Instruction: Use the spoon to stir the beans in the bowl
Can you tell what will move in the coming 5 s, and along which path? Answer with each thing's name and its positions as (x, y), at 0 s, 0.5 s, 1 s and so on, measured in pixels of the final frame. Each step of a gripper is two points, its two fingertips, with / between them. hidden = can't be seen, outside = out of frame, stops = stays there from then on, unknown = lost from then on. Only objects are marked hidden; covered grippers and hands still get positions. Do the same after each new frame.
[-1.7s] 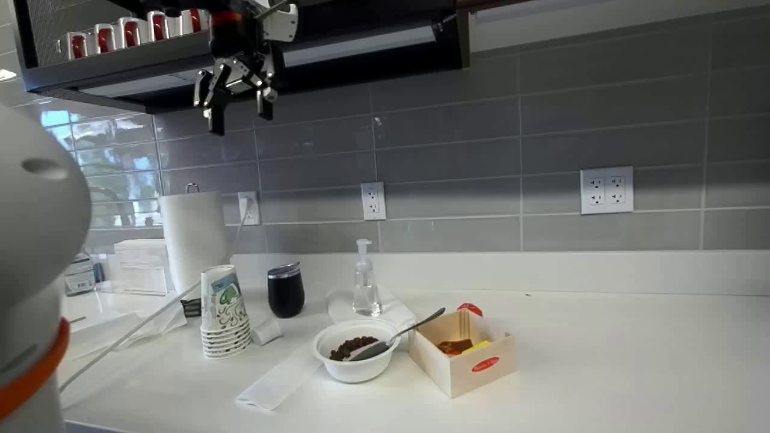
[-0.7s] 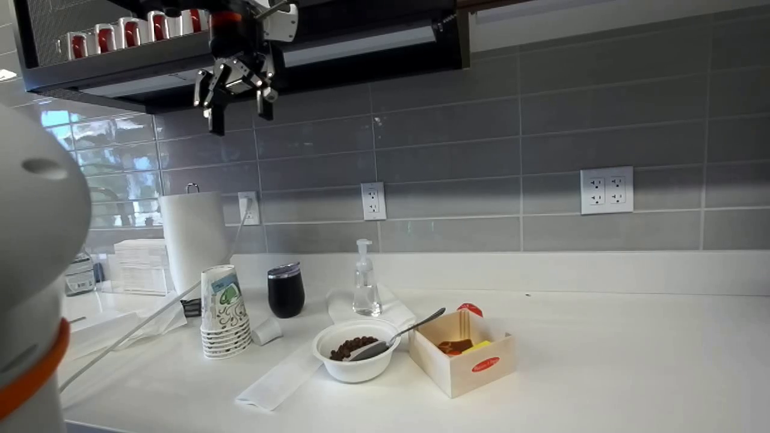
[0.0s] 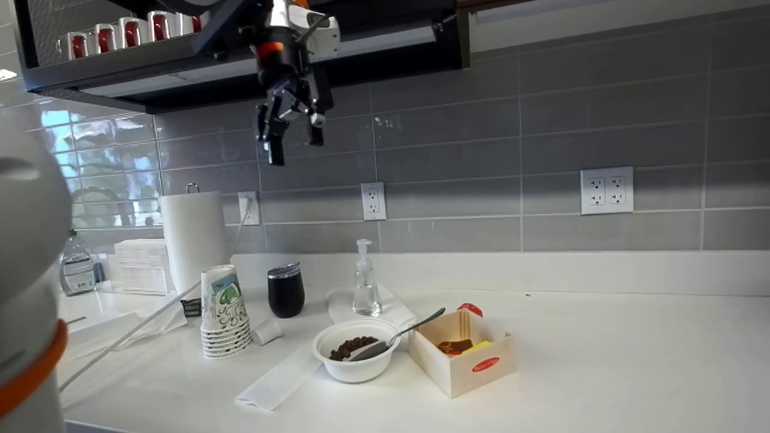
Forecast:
metal serving spoon: (393, 338) (393, 338) (393, 338) (393, 338) (393, 338) (393, 338) (393, 338) (393, 338) (393, 338) (392, 329) (393, 321)
gripper: (319, 144)/(282, 164) (378, 212)/(348, 218) (408, 265)/(384, 257) (422, 291)/(400, 277) (438, 312)/(417, 295) (443, 332)/(423, 312) (442, 332)/(423, 312) (445, 332)/(427, 312) (442, 335)/(435, 326) (442, 316)/(441, 316) (443, 306)/(443, 306)

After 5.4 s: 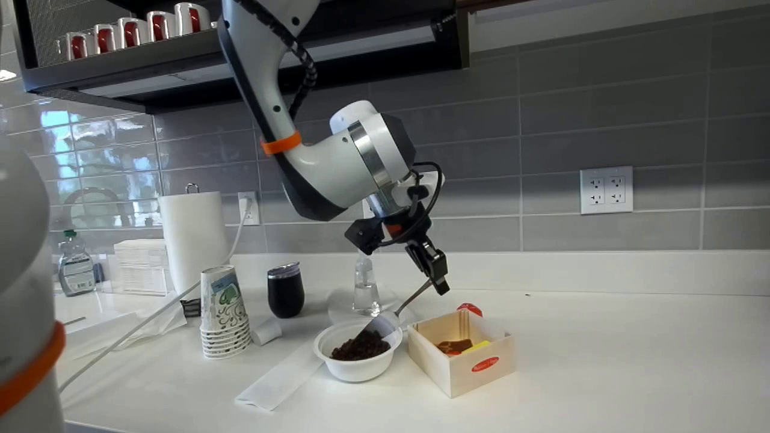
metal serving spoon: (395, 315) (384, 318) (373, 321) (367, 321) (379, 314) (395, 308) (390, 311) (376, 315) (366, 312) (376, 305) (386, 298)
gripper: (445, 291)/(444, 291) (439, 287)/(438, 286) (423, 292)/(423, 291) (412, 285)/(411, 284) (419, 274)/(419, 274) (432, 265)/(431, 265) (429, 267)/(428, 266) (414, 277)/(414, 276) (405, 273)/(404, 273) (403, 264)/(402, 263) (415, 251)/(414, 250)

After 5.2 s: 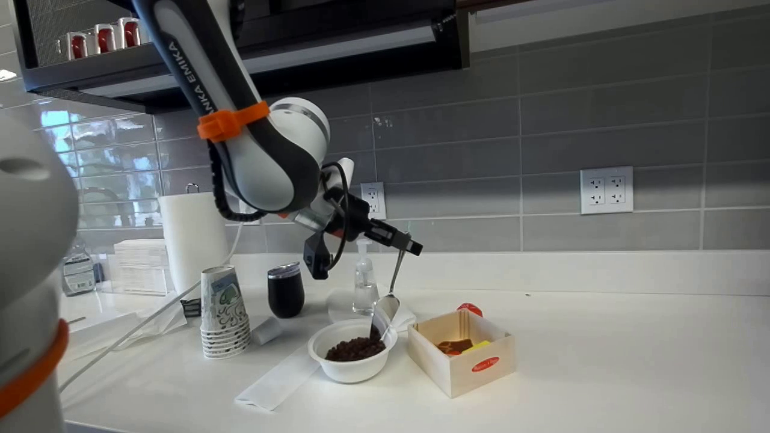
metal serving spoon: (390, 296) (384, 301) (379, 305) (373, 308) (369, 305) (364, 302) (371, 299) (380, 301) (375, 308) (362, 313) (356, 307)
gripper: (418, 249)/(418, 249) (418, 252)/(418, 251) (411, 258)/(410, 258) (402, 268)/(401, 268) (393, 272)/(392, 272) (388, 263)/(388, 263) (399, 252)/(399, 252) (405, 249)/(404, 249) (404, 258)/(403, 258) (392, 269)/(392, 269) (387, 264)/(386, 264)

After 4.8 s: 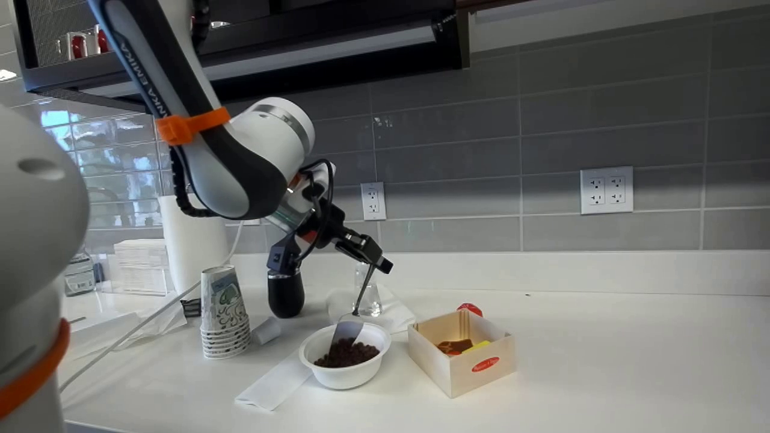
metal serving spoon: (355, 312) (364, 302) (378, 300) (379, 307) (373, 312) (366, 315) (364, 315) (362, 314) (362, 314) (361, 315) (355, 322)
white bowl of beans: (344, 356) (344, 356) (344, 356) (343, 357) (340, 356) (333, 351) stops
gripper: (389, 268)/(388, 268) (390, 254)/(390, 254) (401, 248)/(401, 248) (404, 264)/(404, 264) (406, 267)/(405, 267) (403, 274)/(402, 274) (404, 276)/(404, 275) (401, 274)/(401, 274) (398, 273)/(398, 273) (408, 282)/(408, 281) (407, 308)/(407, 307)

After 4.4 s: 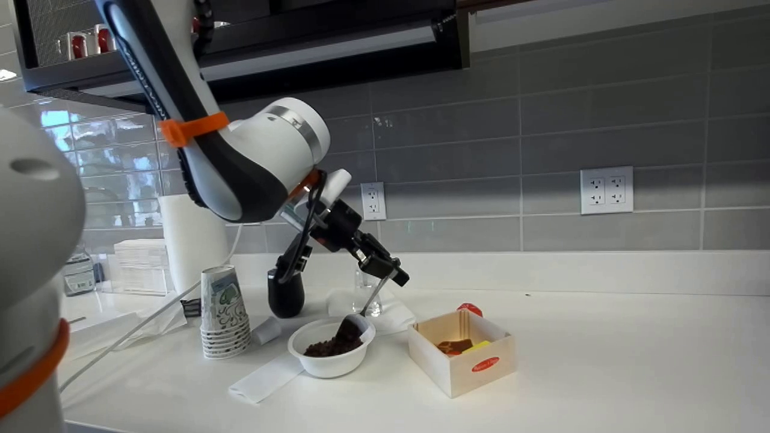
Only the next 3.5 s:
metal serving spoon: (362, 314) (356, 321) (350, 327) (353, 332) (358, 336) stops
gripper: (405, 279)/(404, 278) (410, 304)/(409, 303) (400, 314)/(400, 313) (399, 325)/(399, 320) (399, 331)/(399, 311) (394, 326)/(394, 304) (371, 309)/(369, 291) (358, 288)/(351, 278)

